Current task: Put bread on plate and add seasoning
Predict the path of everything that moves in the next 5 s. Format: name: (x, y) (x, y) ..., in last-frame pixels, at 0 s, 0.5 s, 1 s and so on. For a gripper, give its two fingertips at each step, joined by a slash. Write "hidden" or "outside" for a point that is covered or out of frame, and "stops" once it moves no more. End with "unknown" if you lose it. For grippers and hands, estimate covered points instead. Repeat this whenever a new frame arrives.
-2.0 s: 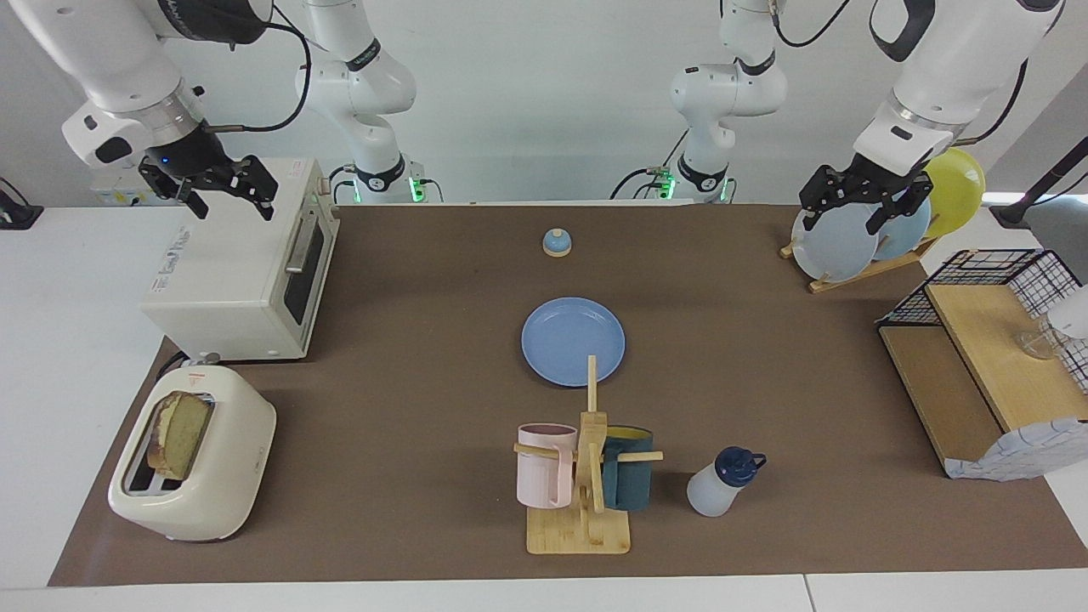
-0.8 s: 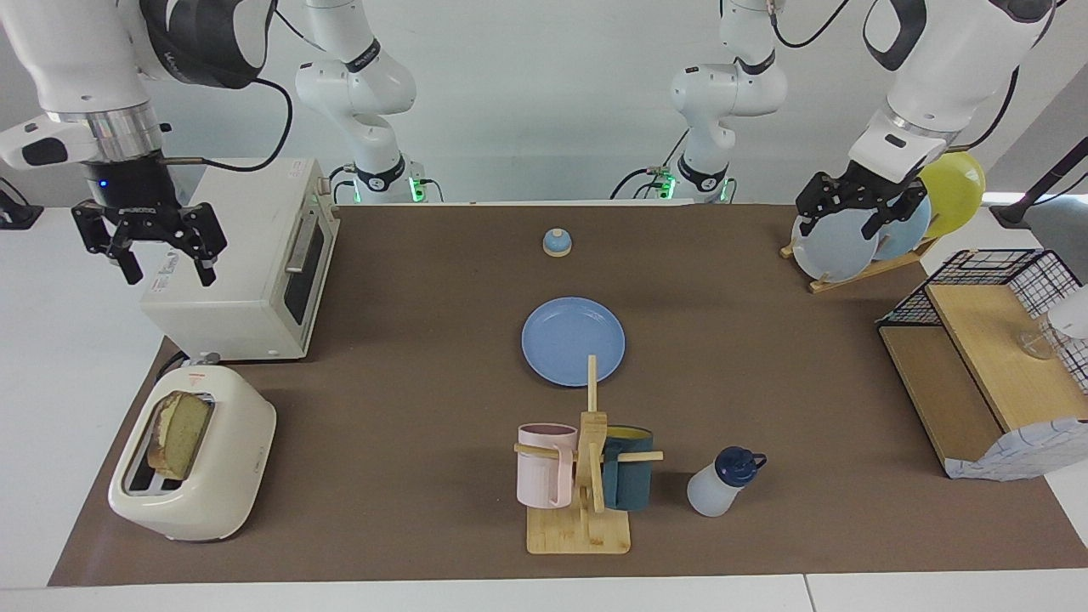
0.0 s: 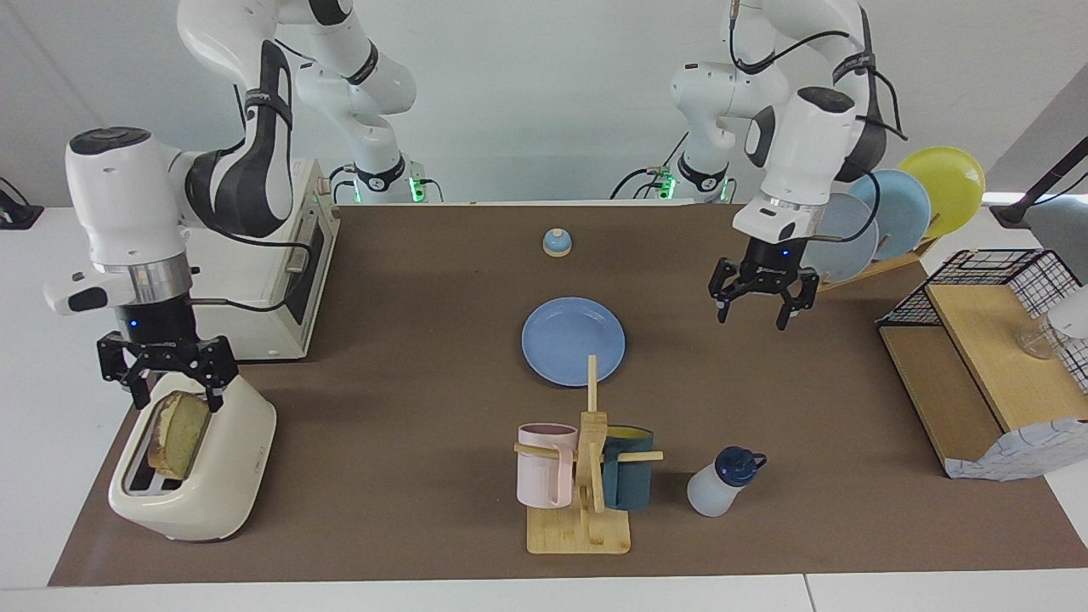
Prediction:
slice of bread: (177, 437) (177, 437) (177, 426) (208, 385) (384, 347) (519, 334) (577, 339) (578, 339) (565, 341) (558, 339) (551, 345)
seasoning bottle with blue cap: (723, 483) (723, 483) (723, 483) (723, 483) (723, 483) (724, 484) (723, 485) (726, 493) (730, 495) (756, 480) (786, 433)
robot's left gripper: (726, 321)/(781, 327) (683, 389)/(733, 396) (690, 435)/(739, 435) (690, 467)/(742, 465) (694, 476)/(747, 474) (708, 484)/(761, 480) (705, 485)/(759, 482) (696, 506)/(745, 502) (706, 510)/(737, 508) (729, 500)/(756, 498) (763, 445)/(794, 449)
robot's right gripper: (146, 407)/(215, 409) (153, 415)/(200, 417) (169, 412)/(176, 412) (179, 354)/(185, 353) (372, 319)/(377, 318) (514, 311)/(518, 310) (573, 317)/(578, 316) (575, 320)/(578, 319) (546, 327)/(549, 326) (533, 323)/(544, 323) (503, 320)/(549, 319)

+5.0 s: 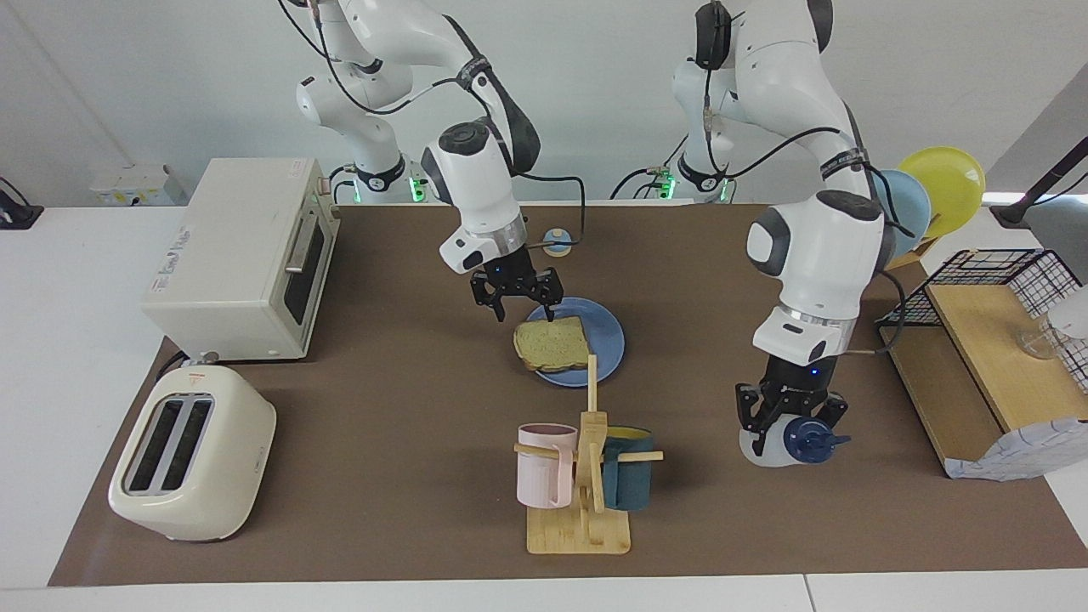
seasoning bottle with blue cap: (785, 442) (795, 339) (762, 271) (691, 242) (677, 233) stops
robot's left gripper: (762, 453)/(792, 455) (771, 342)/(801, 356) (756, 272)/(776, 292) (686, 248)/(696, 268) (673, 239)/(683, 258) stops
robot's right gripper: (506, 320)/(550, 320) (500, 316)/(548, 315) (403, 287)/(456, 291) (301, 238)/(358, 243) (257, 222)/(314, 226) (246, 233)/(304, 237) (238, 233)/(297, 237) (229, 233)/(288, 237) (225, 232)/(285, 236) (237, 233)/(295, 235) (418, 217)/(472, 201)

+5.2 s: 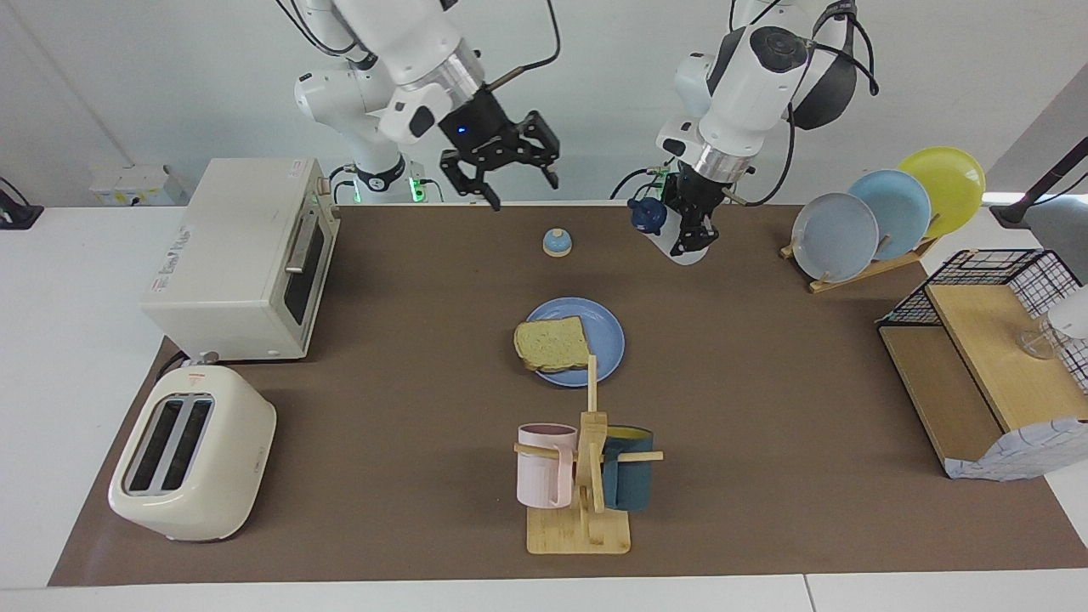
seasoning bottle with blue cap: (670, 229) (670, 229) (670, 229) (670, 230) (670, 233) (672, 236) (663, 263) (634, 309) (630, 323) (637, 315) (634, 305)
robot's left gripper: (667, 235)/(677, 254) (666, 235)/(677, 254) (666, 235)/(677, 254) (667, 235)/(677, 254) (665, 235)/(676, 254) (666, 235)/(676, 254) (665, 265)/(677, 282) (643, 312)/(653, 327) (648, 326)/(653, 341) (671, 312)/(672, 326) (660, 305)/(656, 319)
robot's right gripper: (505, 205)/(559, 185) (616, 195)/(648, 180) (624, 206)/(648, 196) (628, 206)/(639, 201) (603, 221)/(608, 219) (504, 251)/(544, 244) (243, 231)/(300, 234) (227, 228)/(287, 231) stops

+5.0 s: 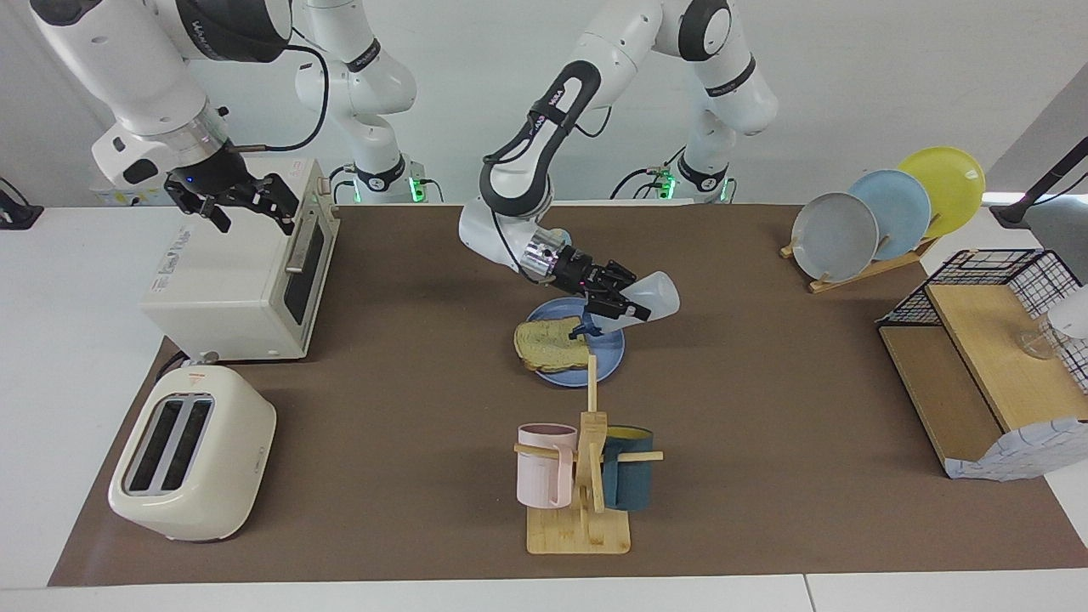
seasoning bottle with blue cap: (634, 304) (615, 298) (629, 307) (614, 298) (636, 313) (615, 307) (650, 326) (688, 305) (713, 347) (730, 410) (736, 463)
robot's left gripper: (656, 304)/(652, 317) (637, 298)/(631, 311) (663, 315)/(659, 329) (625, 294)/(619, 306) (677, 322)/(675, 336) (628, 306)/(622, 318) (671, 328)/(671, 341) (687, 303)/(704, 313) (709, 345)/(738, 350) (710, 424)/(739, 426) (729, 485)/(756, 486)

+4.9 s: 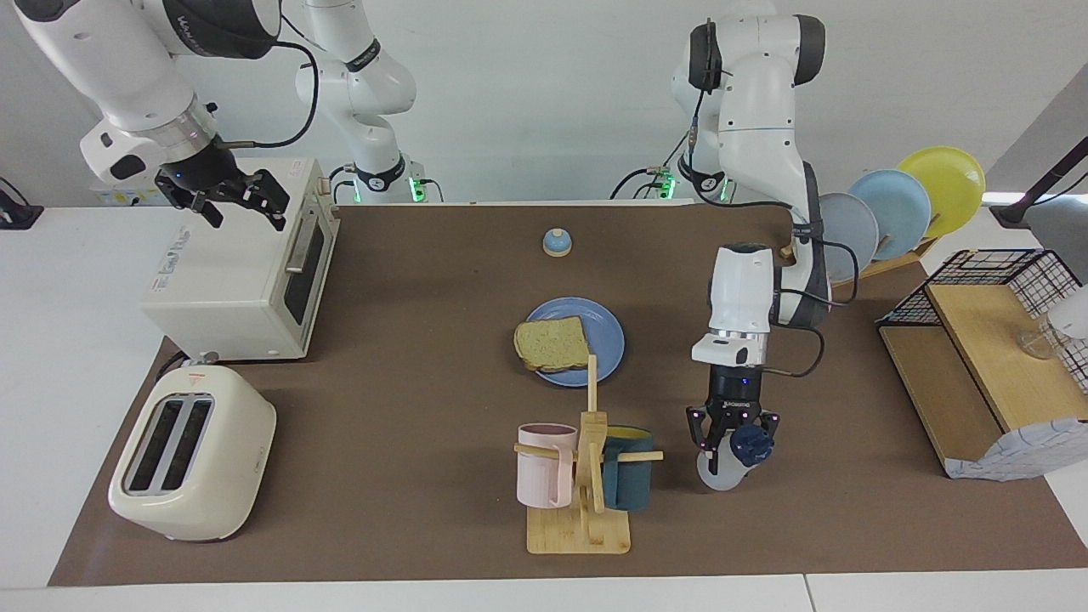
seasoning bottle with blue cap: (733, 457) (745, 480) (745, 500) stops
robot's left gripper: (718, 475)/(745, 476) (731, 496)/(759, 497) (734, 519)/(762, 521) (729, 519)/(754, 521) (708, 503)/(761, 507) (714, 486)/(767, 490) (709, 442)/(760, 445) (692, 382)/(747, 382) (726, 330)/(786, 325) (824, 250)/(889, 252) (817, 223)/(880, 228)

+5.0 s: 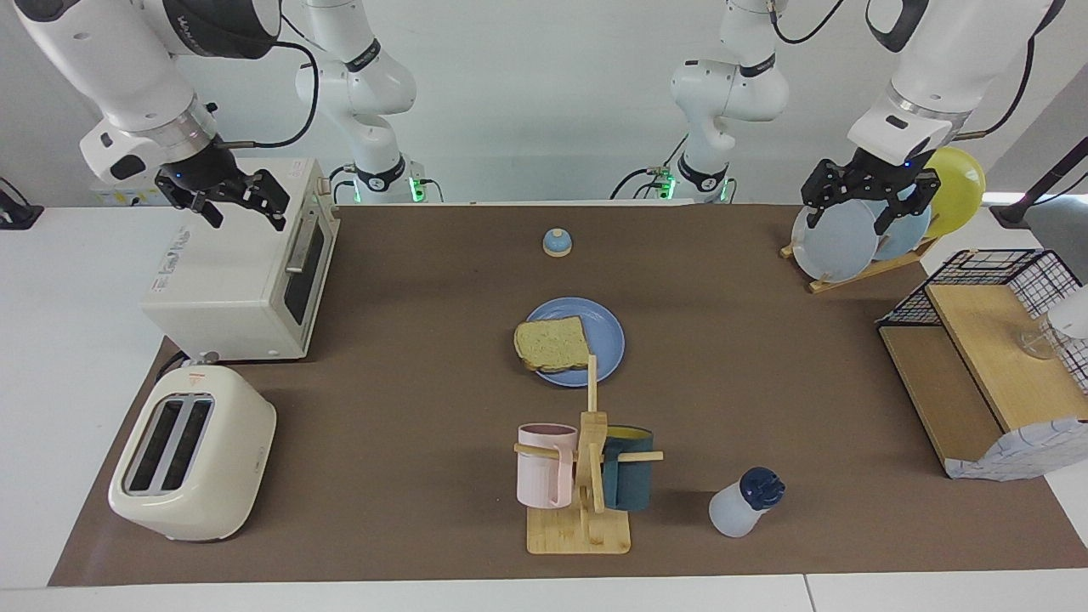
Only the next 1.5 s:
robot's left gripper: (816, 222)/(879, 228) (850, 219)/(912, 220) (841, 207)/(901, 208) (818, 227)/(875, 228)

